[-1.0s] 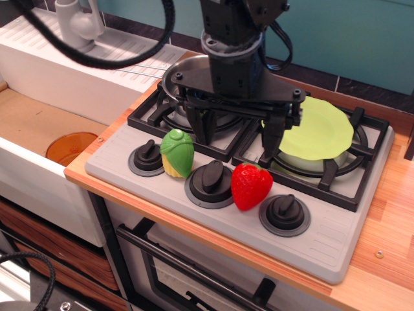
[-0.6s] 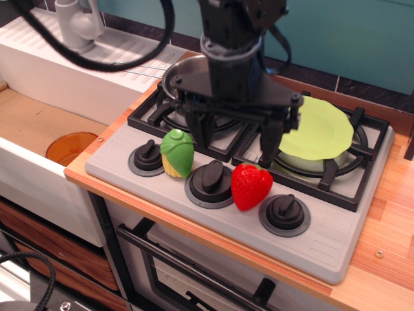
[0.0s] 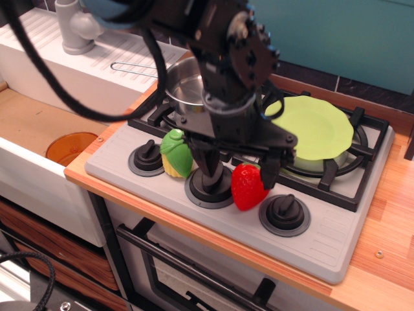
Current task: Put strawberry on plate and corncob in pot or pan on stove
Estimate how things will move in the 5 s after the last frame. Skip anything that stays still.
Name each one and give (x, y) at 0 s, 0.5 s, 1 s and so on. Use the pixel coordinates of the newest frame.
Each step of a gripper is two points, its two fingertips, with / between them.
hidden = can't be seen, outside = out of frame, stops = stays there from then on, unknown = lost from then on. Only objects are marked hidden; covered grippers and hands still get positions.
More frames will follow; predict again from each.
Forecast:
red toy strawberry: (251, 185) (251, 183) (247, 180) (262, 157) (294, 121) (304, 103) (301, 106) (292, 124) (289, 126) stops
black robot gripper: (210, 177)/(268, 189) (221, 183)/(273, 195) (225, 182)/(271, 193) (238, 160)/(287, 169) (267, 124)/(321, 131) (280, 108)/(329, 113) (276, 108)/(326, 113) (257, 112)/(312, 118) (210, 74)/(267, 82) (220, 77)/(276, 86) (184, 73)/(239, 87)

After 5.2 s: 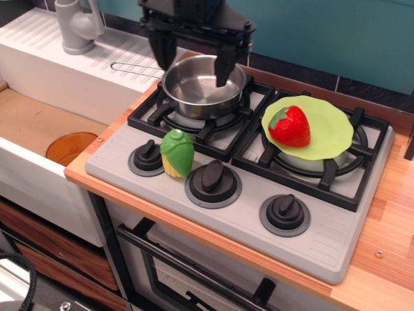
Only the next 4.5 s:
green and yellow toy corncob: (177, 154) (177, 154) (177, 154) (175, 156) (172, 158) (184, 92) (207, 65) (222, 57) (210, 67) (190, 80)
black robot gripper: (166, 71)/(220, 87) (150, 93)/(203, 109) (140, 122)/(192, 137) (144, 138)/(192, 151) (148, 154)/(193, 166) (162, 91)/(208, 102) (185, 67)/(229, 76) (202, 60)/(242, 67) (196, 64)/(238, 72) (190, 65)/(240, 73)

